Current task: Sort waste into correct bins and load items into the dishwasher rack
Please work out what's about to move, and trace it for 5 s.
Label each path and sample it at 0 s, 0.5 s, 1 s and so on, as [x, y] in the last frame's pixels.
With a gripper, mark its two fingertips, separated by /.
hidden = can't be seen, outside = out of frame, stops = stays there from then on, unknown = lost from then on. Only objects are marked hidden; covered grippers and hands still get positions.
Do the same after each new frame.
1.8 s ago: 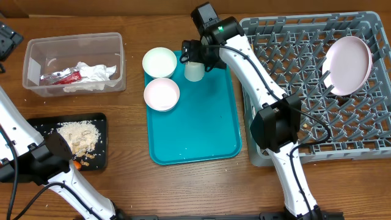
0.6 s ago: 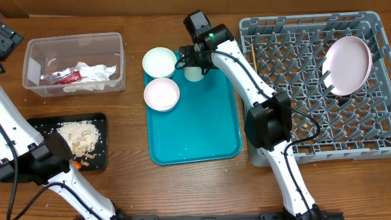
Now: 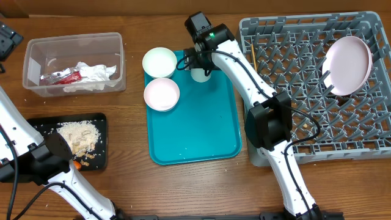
white cup: [200, 71] [202, 71] [225, 51] [279, 33] [305, 39] [307, 51] [308, 59] stops
pink bowl: [161, 94] [161, 94] [161, 94] [161, 94] [161, 94] [161, 94] [161, 94] [162, 94] [164, 94] [189, 102] [194, 102]
robot's right gripper: [191, 64]/[215, 64] [196, 61]/[212, 62] [204, 51]/[221, 52] [296, 4]/[316, 14] [311, 30]/[337, 46] [295, 11]/[322, 28] [199, 45]/[210, 48] [171, 93]/[184, 94] [182, 101]/[192, 102] [215, 92]/[226, 94] [172, 94]/[188, 90]

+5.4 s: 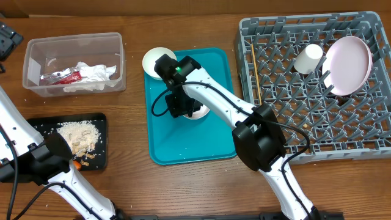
pink bowl: [194, 102] [206, 99] [241, 61] [311, 49] [341, 72] [295, 80] [295, 86] [302, 95] [306, 102] [311, 110] [310, 112]
robot's right gripper: [179, 115]/[189, 112] [184, 107]/[184, 107] [232, 47]/[232, 47] [302, 22]/[302, 22] [341, 71]/[341, 71] [289, 72]/[289, 72] [303, 81]/[303, 81] [314, 89]/[314, 95] [364, 89]/[372, 106] [314, 92]/[315, 93] [316, 117]/[317, 118]

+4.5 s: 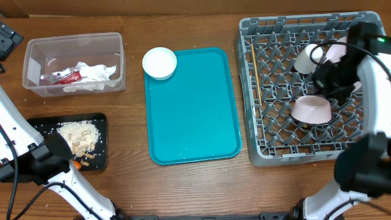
white bowl: [159, 63] [159, 63] [159, 63] [159, 63] [159, 63] [173, 77] [185, 86] [187, 86] [192, 77] [200, 63] [259, 31]
robot's right gripper: [314, 92]/[315, 93] [316, 117]/[317, 118] [268, 43]/[282, 57] [179, 33]/[198, 48] [161, 67]/[181, 76] [181, 83]/[200, 89] [199, 48]/[224, 54] [165, 89]/[183, 82] [176, 97]/[184, 93] [175, 78]/[175, 78] [258, 19]/[258, 19]

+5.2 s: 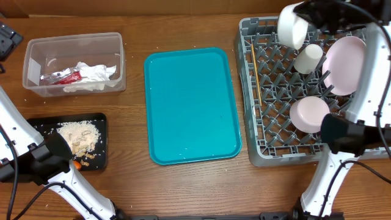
white bowl: [293, 26] [288, 40] hidden hidden hidden hidden [281, 50] [270, 60] [280, 66] [288, 81] [287, 84]
robot's right gripper: [294, 11]/[294, 12] [298, 22]/[298, 22] outside outside outside [347, 60]/[347, 60] [272, 47]/[272, 47] [281, 50]/[281, 50] [291, 57]/[291, 59] [317, 71]/[319, 76] [296, 60]/[310, 74]

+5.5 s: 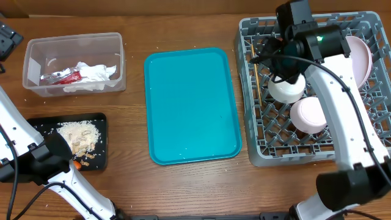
robot's left gripper: outside/[14, 43] outside/[14, 43] outside/[14, 43] outside/[14, 43] outside/[14, 43] outside/[14, 43] outside/[14, 43] outside/[14, 43] outside/[14, 43] outside/[14, 44] [6, 42]/[42, 24]
robot's right gripper: [259, 59]/[281, 72] [283, 76]/[321, 92] [292, 81]/[331, 99] [336, 85]/[376, 99] [307, 115]/[341, 121] [300, 116]/[333, 118] [290, 121]/[321, 125] stops

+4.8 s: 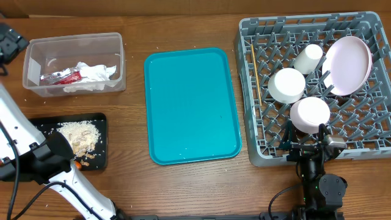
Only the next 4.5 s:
robot's left gripper: outside/[22, 47] [11, 33]/[55, 21] [45, 76]/[84, 65] [86, 124]/[117, 117] [98, 133]/[129, 128] stops

